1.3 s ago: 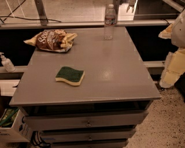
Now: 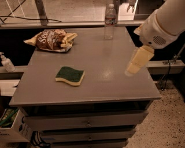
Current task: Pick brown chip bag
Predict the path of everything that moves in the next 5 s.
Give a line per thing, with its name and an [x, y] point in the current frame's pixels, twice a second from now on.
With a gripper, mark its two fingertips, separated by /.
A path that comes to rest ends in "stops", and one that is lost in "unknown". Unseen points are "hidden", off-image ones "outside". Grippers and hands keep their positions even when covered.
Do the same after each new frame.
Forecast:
brown chip bag: [52, 41] [52, 41] [52, 41] [52, 41] [52, 41] [52, 41] [52, 41] [52, 41] [50, 41] [49, 40] [49, 38]
robot gripper: [128, 74]/[134, 32] [102, 56]/[113, 21] [92, 51]/[105, 19] [85, 51]/[98, 22] [72, 49]/[85, 24] [63, 47]/[75, 25] [54, 47]/[65, 27] [53, 48]/[63, 29] [53, 48]/[59, 34] [54, 44]/[57, 37] [56, 36]/[58, 31]

